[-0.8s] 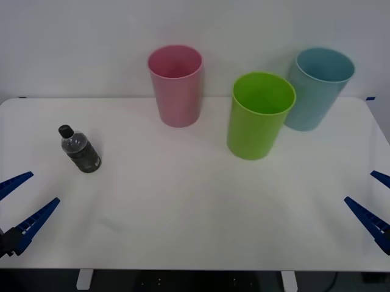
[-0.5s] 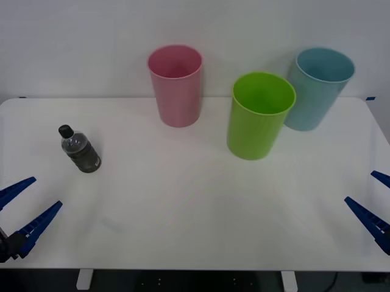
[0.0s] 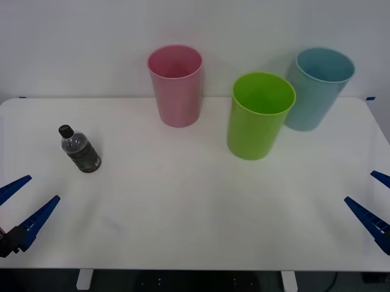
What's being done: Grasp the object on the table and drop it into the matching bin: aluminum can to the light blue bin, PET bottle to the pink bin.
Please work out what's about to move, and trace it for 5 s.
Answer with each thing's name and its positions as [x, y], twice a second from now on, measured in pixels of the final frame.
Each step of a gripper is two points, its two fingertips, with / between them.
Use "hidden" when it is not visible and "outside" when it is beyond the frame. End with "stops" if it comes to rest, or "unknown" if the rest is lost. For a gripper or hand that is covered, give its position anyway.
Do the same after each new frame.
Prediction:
plastic bottle with black cap: [80, 150] [80, 150] [80, 150] [80, 150] [80, 150] [80, 150] [80, 150] [80, 150] [80, 149] [81, 140] [81, 129]
robot's left gripper: [55, 196]/[28, 178] [56, 192]/[25, 183] [56, 192]/[22, 188] [63, 185]/[29, 181] [81, 173]/[48, 170] [91, 162]/[59, 159] [96, 153]/[65, 150] [99, 149]/[68, 146] [91, 148]/[76, 147] [87, 148]/[81, 147] [88, 128]/[82, 128]

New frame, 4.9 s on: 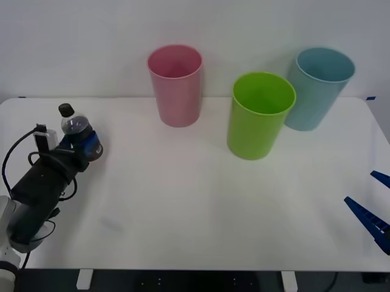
plastic bottle with black cap: [81, 133] [81, 105] [85, 73] [105, 39] [133, 24] [157, 16] [168, 13] hidden hidden hidden hidden
robot's left gripper: [88, 132]/[82, 131] [89, 106]/[83, 106] [96, 72]/[90, 72] [114, 31]/[109, 32] [140, 19]/[134, 18] [167, 16]/[161, 15] [175, 12]/[169, 11] [190, 14]/[160, 9] [186, 17]/[153, 14] [157, 30]/[125, 28] [120, 59]/[92, 53]

